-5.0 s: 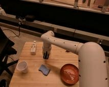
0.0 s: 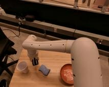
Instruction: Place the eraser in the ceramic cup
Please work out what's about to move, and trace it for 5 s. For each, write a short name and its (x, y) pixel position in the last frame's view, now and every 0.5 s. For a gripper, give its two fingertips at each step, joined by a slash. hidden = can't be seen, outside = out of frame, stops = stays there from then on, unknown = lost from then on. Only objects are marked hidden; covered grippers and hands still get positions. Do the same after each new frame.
black and white eraser: (35, 62) (34, 62) (33, 62) (31, 62) (30, 63) (29, 63) (27, 63) (26, 63) (25, 64) (24, 64) (20, 64)
robot's right gripper: (36, 61)/(35, 61) (34, 61)/(33, 62) (32, 61)/(31, 62) (31, 62)/(30, 62) (31, 62)/(30, 62) (29, 59)/(28, 59) (27, 61)/(26, 62) (26, 62)/(25, 63) (27, 64)/(26, 64) (24, 63)/(23, 64) (20, 64)/(19, 64)

